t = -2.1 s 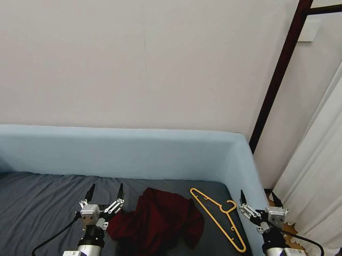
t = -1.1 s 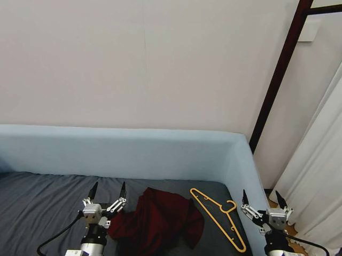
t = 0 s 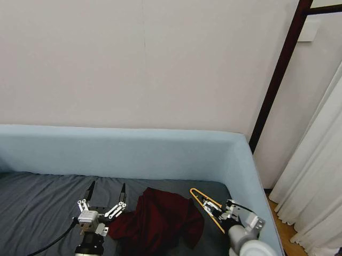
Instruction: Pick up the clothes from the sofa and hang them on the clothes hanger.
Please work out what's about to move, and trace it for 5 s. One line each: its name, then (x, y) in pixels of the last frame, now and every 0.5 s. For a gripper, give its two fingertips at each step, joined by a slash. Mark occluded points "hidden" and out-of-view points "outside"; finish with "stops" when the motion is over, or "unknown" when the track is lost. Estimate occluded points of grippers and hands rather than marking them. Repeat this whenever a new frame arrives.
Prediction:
dark red shirt: (157, 221) (157, 221) (157, 221) (157, 221) (157, 221) (157, 215) (172, 182) (191, 150) (187, 176) (179, 211) (179, 215)
robot's left gripper: (95, 183)/(122, 185) (94, 185)/(122, 186) (89, 186)/(119, 186) (89, 186)/(119, 187) (89, 187)/(118, 187) (88, 189)/(117, 189) (87, 191)/(115, 190) (84, 192)/(113, 191) (88, 192)/(117, 191) (88, 197)/(115, 196) (83, 205)/(109, 204)
robot's right gripper: (220, 208)/(205, 198) (195, 216)/(180, 205) (187, 228)/(172, 219) (181, 229)/(174, 225) (177, 221)/(177, 221) (176, 180)/(176, 180) (180, 122)/(180, 122) (195, 54)/(195, 54) (186, 185)/(186, 185) (184, 246)/(184, 246) (183, 236)/(176, 236)

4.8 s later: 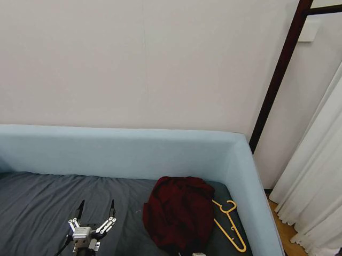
dark red shirt: (178, 215) (179, 216) (179, 216) (179, 216) (179, 216) (179, 216) (179, 216) (179, 215) (178, 193) (168, 146) (153, 173)
robot's left gripper: (84, 202)/(111, 201) (84, 206)/(110, 205) (82, 207)/(108, 207) (75, 210)/(102, 209) (69, 212)/(97, 210) (70, 213)/(99, 211) (75, 212)/(102, 211) (78, 212)/(105, 211) (81, 210)/(107, 209) (76, 209)/(103, 207) (76, 211)/(104, 209)
robot's right gripper: (181, 248)/(179, 248) (196, 219)/(183, 218) (209, 245)/(187, 243) (197, 194)/(180, 191) (190, 192)/(174, 193) (190, 201)/(177, 203) (183, 202)/(177, 203) (184, 200)/(184, 200) (184, 146)/(184, 146) (170, 74)/(170, 74) (173, 104)/(173, 104)

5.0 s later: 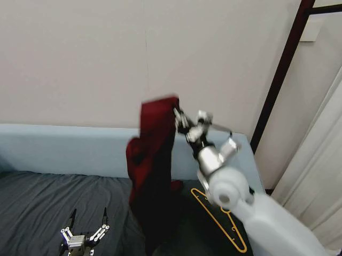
dark red shirt: (153, 173) (172, 213) (176, 221) (176, 221) (176, 221) (176, 221) (176, 221) (172, 211) (167, 197) (161, 184) (156, 183)
robot's left gripper: (76, 211)/(104, 209) (75, 211)/(102, 209) (64, 213)/(92, 210) (66, 212)/(93, 210) (60, 214)/(88, 211) (61, 215)/(89, 212) (63, 215)/(91, 212) (64, 216)/(92, 213) (67, 214)/(94, 212) (65, 210)/(93, 207) (62, 195)/(88, 189)
robot's right gripper: (173, 104)/(173, 104) (208, 213)/(208, 213) (229, 215)/(221, 215) (204, 199)/(188, 202) (190, 191)/(174, 196) (192, 202)/(177, 208) (189, 201)/(180, 205) (193, 202)/(190, 204) (191, 191)/(190, 191) (176, 130)/(175, 130) (145, 67)/(145, 67)

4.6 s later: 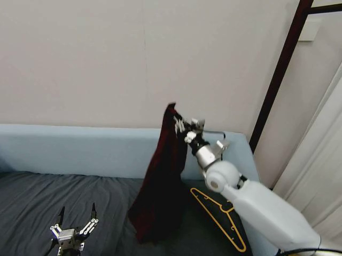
dark red shirt: (160, 181) (155, 184) (150, 187) (145, 189) (145, 190) (146, 191) (148, 192) (148, 192) (148, 192) (141, 176) (130, 150)
robot's left gripper: (65, 208)/(92, 205) (63, 194)/(88, 187) (75, 182)/(96, 184) (93, 184)/(109, 192) (110, 181)/(124, 190) (122, 183)/(130, 190) (124, 186)/(135, 196) (129, 191)/(137, 201) (130, 193)/(132, 195) (116, 186)/(116, 186) (73, 112)/(73, 112)
robot's right gripper: (172, 109)/(172, 109) (137, 71)/(137, 71) (126, 119)/(126, 119) (123, 128)/(123, 128) (120, 130)/(120, 130) (121, 130)/(121, 130) (123, 133)/(122, 133) (124, 135)/(123, 135) (128, 134)/(128, 134) (135, 130)/(135, 130) (156, 73)/(156, 73)

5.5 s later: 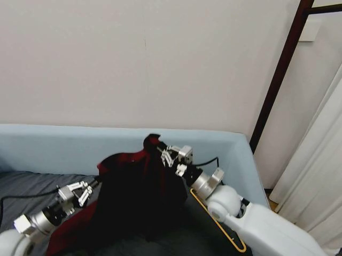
dark red shirt: (127, 199) (135, 206) (136, 202) (136, 202) (136, 203) (136, 203) (137, 203) (139, 202) (132, 183) (121, 148) (136, 193)
robot's left gripper: (101, 175)/(102, 175) (109, 199)/(113, 203) (106, 207)/(119, 220) (106, 207)/(123, 218) (115, 209)/(132, 218) (122, 207)/(139, 216) (131, 210)/(137, 214) (124, 205)/(124, 205) (90, 153)/(90, 153) (39, 87)/(39, 87) (71, 132)/(71, 132)
robot's right gripper: (154, 139)/(154, 139) (150, 140)/(150, 140) (152, 129)/(152, 129) (150, 131)/(150, 131) (146, 131)/(146, 132) (147, 133)/(147, 133) (149, 132)/(149, 132) (153, 131)/(153, 131) (165, 114)/(164, 114) (180, 72)/(180, 72) (167, 144)/(167, 145)

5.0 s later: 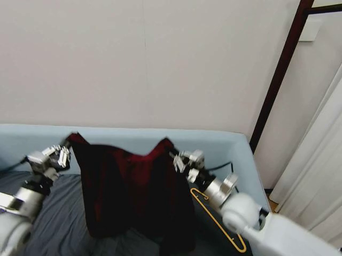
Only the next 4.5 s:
dark red shirt: (136, 193) (141, 217) (137, 217) (136, 218) (136, 218) (136, 218) (136, 217) (136, 217) (135, 215) (131, 210)
yellow clothes hanger: (220, 218) (220, 218) (220, 218) (220, 218) (220, 218) (220, 218) (210, 213) (198, 206) (180, 202) (136, 210)
robot's left gripper: (71, 132)/(71, 132) (98, 173)/(98, 173) (105, 176)/(105, 176) (104, 173)/(104, 173) (104, 174)/(104, 174) (102, 173)/(103, 173) (103, 174)/(103, 174) (104, 174)/(104, 174) (100, 164)/(100, 164) (94, 154)/(94, 154)
robot's right gripper: (167, 144)/(167, 145) (167, 179)/(167, 179) (195, 199)/(186, 201) (225, 207)/(208, 207) (238, 212)/(221, 212) (238, 219)/(224, 220) (235, 220)/(231, 221) (225, 204)/(224, 204) (198, 203)/(197, 204) (156, 206)/(156, 207)

